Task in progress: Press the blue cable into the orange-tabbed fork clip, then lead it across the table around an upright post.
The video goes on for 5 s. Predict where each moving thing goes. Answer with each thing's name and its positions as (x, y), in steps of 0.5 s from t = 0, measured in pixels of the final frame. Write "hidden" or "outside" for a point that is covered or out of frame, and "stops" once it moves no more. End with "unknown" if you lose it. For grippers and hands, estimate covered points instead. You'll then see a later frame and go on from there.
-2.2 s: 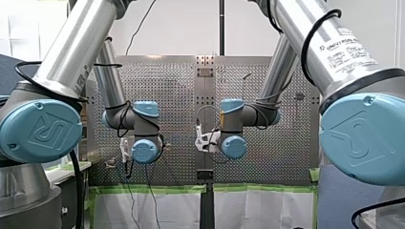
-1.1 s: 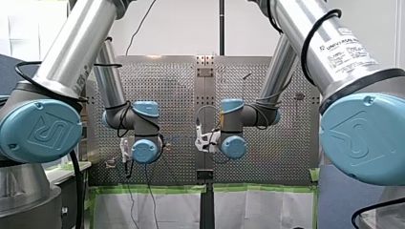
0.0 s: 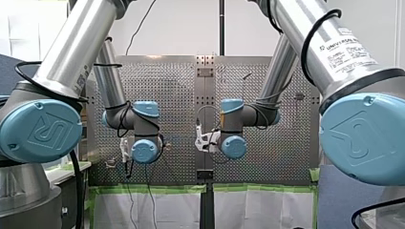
blue cable: (151, 185) (151, 185) (151, 185) (151, 185) (151, 185) (150, 185) (146, 191) (145, 192) (143, 191) (140, 190) (137, 191)
robot's left gripper: (159, 140) (159, 140) (159, 140) (159, 140) (159, 140) (159, 140) (156, 152) (156, 153) (154, 146) (144, 154) (139, 158)
robot's right gripper: (217, 135) (217, 135) (217, 135) (217, 135) (217, 135) (217, 135) (215, 150) (216, 159) (207, 146) (208, 158) (208, 163)

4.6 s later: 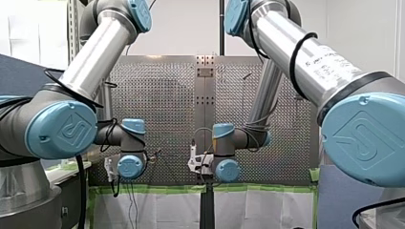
robot's left gripper: (142, 155) (138, 157) (135, 156) (136, 162) (140, 161) stops
robot's right gripper: (208, 158) (207, 165) (208, 164) (215, 163) (215, 161) (215, 162) (217, 162) (218, 160) (215, 160) (213, 164) (213, 171)

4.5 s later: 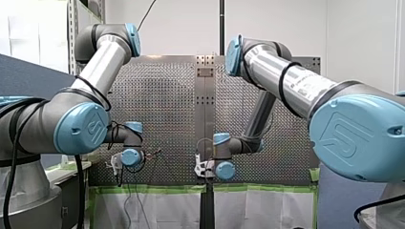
blue cable: (140, 189) (140, 188) (140, 188) (140, 188) (143, 187) (146, 186) (147, 186) (146, 185) (147, 186) stops
robot's right gripper: (213, 164) (213, 171) (214, 167) (218, 161) (226, 156) (228, 155) (232, 154) (225, 155) (223, 156) stops

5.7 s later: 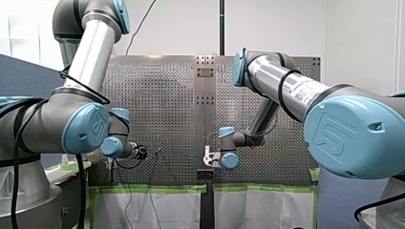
robot's left gripper: (145, 153) (147, 155) (148, 158) (149, 158) (154, 161) (163, 157) (175, 149) (181, 155) (173, 152) (171, 150) (171, 154)

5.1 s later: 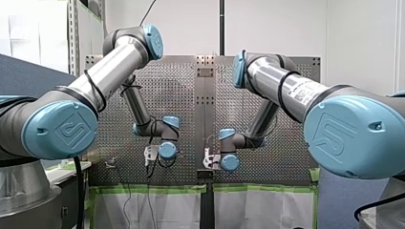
blue cable: (149, 186) (149, 186) (149, 186) (150, 185) (153, 178) (153, 171) (154, 163) (156, 153) (159, 145) (162, 140) (165, 138)
robot's left gripper: (172, 153) (172, 151) (170, 151) (173, 150) (179, 140) (180, 127) (181, 108) (180, 88) (181, 64) (187, 56) (200, 64)
robot's right gripper: (221, 161) (221, 161) (221, 161) (223, 159) (224, 151) (221, 134) (219, 118) (220, 95) (222, 72) (231, 49) (248, 33)

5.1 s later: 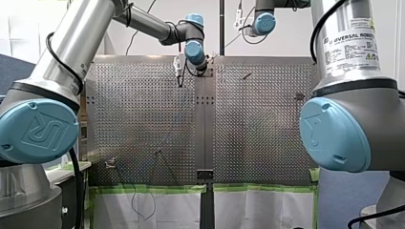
blue cable: (166, 137) (170, 138) (174, 139) (177, 141) (179, 141) (180, 142) (181, 142) (181, 141) (182, 139) (185, 135) (187, 133)
robot's left gripper: (203, 66) (210, 64) (219, 71) (226, 74) (228, 59) (227, 66) (230, 89) (230, 99) (229, 99) (232, 97) (231, 95)
robot's right gripper: (253, 29) (261, 36) (266, 49) (272, 55) (278, 63) (283, 66) (283, 78) (283, 94) (284, 116) (285, 130) (296, 139)

